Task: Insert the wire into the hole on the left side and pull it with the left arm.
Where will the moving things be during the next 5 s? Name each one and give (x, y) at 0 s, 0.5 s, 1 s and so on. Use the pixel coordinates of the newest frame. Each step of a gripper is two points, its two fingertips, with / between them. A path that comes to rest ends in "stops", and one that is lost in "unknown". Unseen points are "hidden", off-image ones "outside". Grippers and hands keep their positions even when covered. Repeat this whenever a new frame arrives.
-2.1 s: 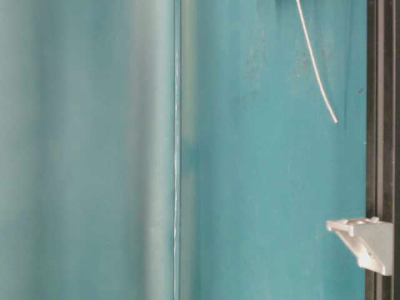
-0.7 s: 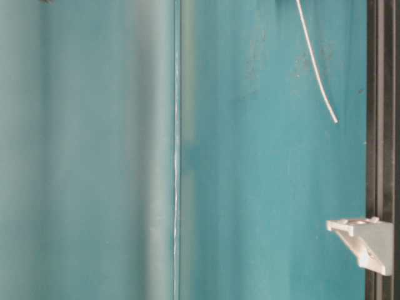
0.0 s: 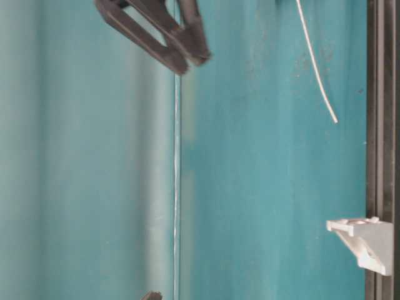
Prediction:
white wire: (314, 62) (314, 62) (314, 62) (314, 62) (314, 62) (313, 63) (309, 66) (304, 70) (283, 73) (226, 70) (160, 66)
right gripper: (183, 73)/(204, 62) (233, 76)/(264, 62) (253, 72)/(284, 57) (272, 68)/(305, 53) (288, 65)/(321, 50) (293, 65)/(318, 54) (300, 63)/(312, 58) (301, 64)/(306, 62) (280, 66)/(285, 63) (224, 60)/(229, 57) (158, 51)/(164, 48)
left gripper: (152, 292)/(159, 294) (152, 292)/(159, 294) (151, 291)/(158, 294) (150, 291)/(157, 293) (149, 291)/(156, 292) (149, 291)/(156, 292) (149, 291)/(156, 292) (149, 291)/(156, 292) (148, 290)/(155, 292) (124, 292)/(131, 294) (81, 298)/(89, 298)

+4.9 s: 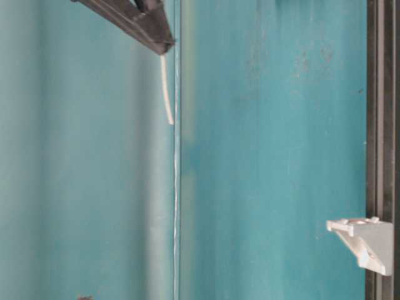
white wire: (164, 67) (144, 59) (144, 58) (235, 72) (287, 82) (343, 105) (365, 101) (374, 94) (366, 90) stops
right gripper: (161, 54)/(167, 51) (146, 36)/(152, 34) (150, 24)/(157, 23) (238, 40)/(245, 38) (289, 52)/(296, 49) (344, 79)/(351, 77) (365, 76)/(373, 73) (374, 68)/(381, 66) (366, 65)/(374, 63) stops

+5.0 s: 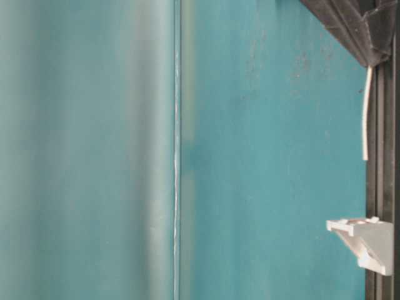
white wire: (367, 91) (368, 109) (369, 126) (368, 138) (367, 145) (366, 155) (366, 171) (366, 193) (365, 211) (362, 220) (363, 222)
right gripper: (367, 67)/(375, 65) (368, 89)/(376, 87) (369, 109)/(376, 108) (368, 123)/(375, 122) (366, 131)/(374, 130) (366, 142)/(373, 142) (366, 160)/(374, 159) (366, 186)/(374, 184) (364, 206)/(372, 205) (362, 217)/(370, 216) (364, 221)/(371, 220)
left gripper: outside outside outside outside outside outside outside outside (296, 299)/(304, 299) (296, 298)/(305, 299) (309, 286)/(319, 291)

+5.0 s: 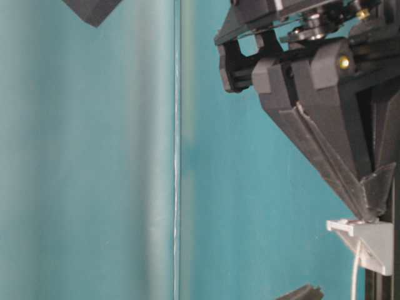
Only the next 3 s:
right gripper: (364, 221)/(371, 220) (364, 221)/(371, 220) (364, 221)/(371, 220) (364, 221)/(372, 220) (361, 217)/(376, 220) (341, 199)/(392, 218) (328, 189)/(399, 214)
left gripper: (309, 286)/(319, 291) (308, 272)/(318, 278) (328, 254)/(377, 295) (350, 267)/(366, 278) (349, 269)/(357, 273) (348, 274)/(356, 278) outside

